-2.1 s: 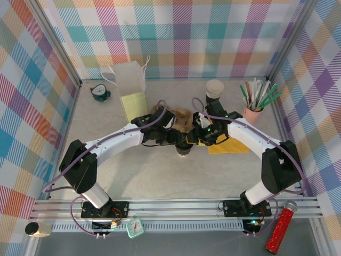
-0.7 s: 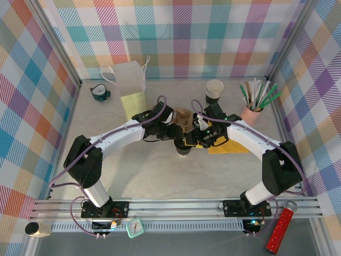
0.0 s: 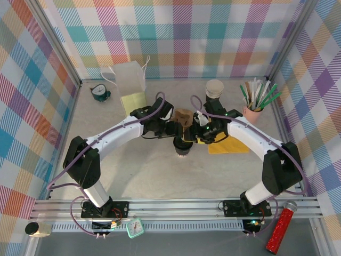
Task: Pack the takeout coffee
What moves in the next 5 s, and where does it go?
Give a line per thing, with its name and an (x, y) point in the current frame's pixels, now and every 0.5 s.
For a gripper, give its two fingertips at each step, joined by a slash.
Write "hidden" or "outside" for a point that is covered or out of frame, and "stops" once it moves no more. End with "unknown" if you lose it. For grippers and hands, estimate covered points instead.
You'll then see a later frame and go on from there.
brown pulp cup carrier: (172, 117) (172, 117) (172, 117) (172, 117) (173, 116) (175, 111) (175, 110) (174, 112) stops
stack of brown pulp cup carriers: (172, 119) (172, 119) (172, 119) (172, 119) (173, 118) (175, 114) (175, 113) (174, 114) stops
robot's left gripper: (170, 135)/(180, 134) (162, 123)/(181, 121) (159, 116)/(178, 114) (161, 124)/(171, 122) (160, 131)/(168, 130) (162, 125)/(170, 124) (158, 122)/(168, 121) (159, 119)/(169, 117) (161, 120)/(171, 118) (165, 119)/(172, 117) (167, 121)/(174, 119)
robot's right gripper: (184, 140)/(194, 142) (186, 130)/(202, 132) (190, 124)/(202, 126) (186, 110)/(195, 112) (184, 109)/(192, 111) (187, 110)/(194, 111) (187, 113)/(194, 115) (186, 113)/(193, 115) (186, 113)/(192, 115) (186, 116)/(191, 119) (186, 117)/(191, 119)

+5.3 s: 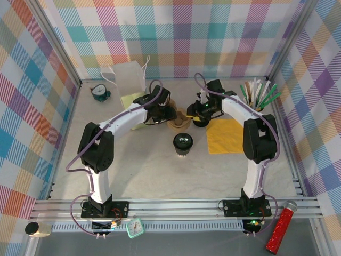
brown pulp cup carrier: (173, 113) (172, 113) (172, 113) (172, 113) (172, 113) (172, 112) (177, 110) (180, 108) (177, 107) (173, 107) (173, 107)
stack of brown pulp cup carriers: (173, 115) (172, 115) (172, 115) (172, 115) (172, 115) (172, 114) (177, 113) (179, 112) (176, 112) (173, 111) (173, 111)
robot's left gripper: (167, 119)/(174, 117) (168, 119)/(175, 117) (169, 118)/(175, 116) (165, 119)/(172, 117) (166, 120)/(172, 118) (166, 120)/(172, 118) (164, 112)/(172, 110) (162, 107)/(170, 105) (161, 109)/(169, 107) (162, 114)/(170, 111) (163, 120)/(170, 117)
robot's right gripper: (186, 116)/(191, 118) (186, 116)/(189, 118) (186, 115)/(189, 118) (186, 116)/(189, 119) (185, 117)/(187, 118) (188, 118)/(188, 118) (190, 112)/(190, 112) (191, 106)/(191, 107) (189, 108)/(189, 109) (185, 108)/(185, 109) (185, 109)/(185, 109)

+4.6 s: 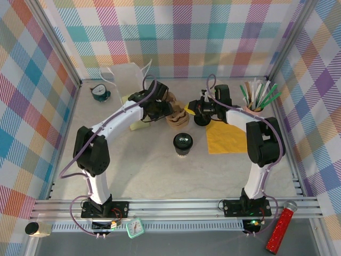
robot's left gripper: (162, 116)/(170, 112) (163, 120)/(170, 116) (167, 117)/(172, 114) (167, 114)/(170, 112) (166, 113)/(170, 111) (166, 115)/(170, 113) (167, 111)/(172, 108) (165, 116)/(171, 113) (167, 118)/(171, 115) (166, 117)/(171, 113) (163, 118)/(167, 114)
robot's right gripper: (185, 108)/(185, 109) (185, 109)/(185, 109) (185, 109)/(185, 109) (185, 109)/(185, 109) (186, 110)/(186, 110) (186, 111)/(186, 112) (186, 111)/(186, 111) (186, 113)/(186, 113) (185, 114)/(186, 116) (185, 116)/(185, 117) (184, 113)/(184, 113)

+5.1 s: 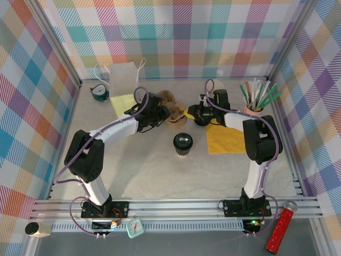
brown pulp cup carrier: (172, 106) (172, 106) (172, 104) (172, 104) (172, 103) (173, 103) (173, 102) (172, 102) (174, 102) (176, 102) (184, 95)
robot's left gripper: (163, 118)/(168, 114) (164, 118)/(168, 114) (166, 116)/(170, 112) (166, 115)/(169, 111) (165, 112)/(169, 108) (165, 112)/(169, 108) (165, 114)/(170, 109) (165, 116)/(170, 111) (169, 111)/(170, 110) (172, 109)/(173, 108) (176, 101)/(177, 101)
robot's right gripper: (184, 113)/(184, 113) (184, 113)/(184, 113) (184, 113)/(184, 113) (184, 113)/(184, 113) (184, 112)/(184, 112) (184, 106)/(184, 106) (184, 107)/(184, 107) (184, 107)/(184, 107) (184, 108)/(184, 108) (187, 105)/(192, 109) (193, 101)/(202, 98)

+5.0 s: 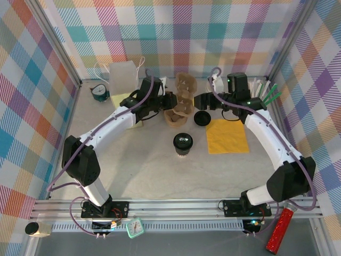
brown pulp cup carrier: (184, 95) (184, 98) (185, 102) (186, 105) (187, 106) (188, 107) (189, 108) (189, 106) stops
robot's left gripper: (176, 101)/(176, 101) (173, 105)/(174, 105) (174, 109)/(175, 109) (175, 111)/(176, 111) (176, 111)/(177, 111) (177, 112)/(178, 112) (175, 111)/(180, 113) (165, 106)/(182, 110) (125, 88)/(145, 83) (100, 84)/(115, 79) (103, 94)/(114, 90)
robot's right gripper: (193, 101)/(203, 98) (185, 110)/(193, 99) (179, 113)/(186, 102) (181, 112)/(189, 98) (181, 115)/(189, 102) (182, 114)/(187, 105) (183, 114)/(188, 106) (184, 112)/(189, 105) (185, 110)/(191, 104) stops

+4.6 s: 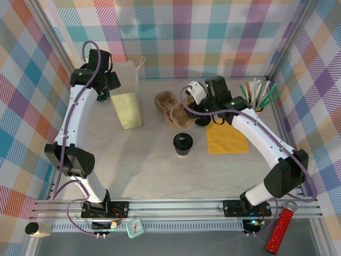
brown pulp cup carrier: (189, 105) (189, 105) (188, 104) (186, 103) (184, 102) (177, 90) (160, 94) (160, 102) (160, 106) stops
paper bag with white handles: (125, 93) (124, 93) (125, 93) (128, 95) (131, 98) (140, 104) (145, 108) (145, 110) (145, 112) (141, 111) (142, 114)
robot's left gripper: (97, 88)/(112, 82) (105, 94)/(114, 90) (110, 89)/(111, 89) (120, 89)/(120, 89) (117, 91)/(117, 91) (127, 96)/(127, 96) (133, 101)/(133, 101) (132, 101)/(134, 102) (129, 102)/(135, 104) (123, 98)/(133, 99) (133, 89)/(137, 90)
robot's right gripper: (186, 109)/(192, 103) (186, 109)/(192, 103) (185, 108)/(192, 102) (184, 106)/(190, 100) (182, 103)/(189, 97) (175, 85)/(182, 78) (156, 93)/(161, 86) (154, 101)/(159, 95) (155, 105)/(160, 99) (155, 108)/(160, 102) (154, 108)/(158, 102)

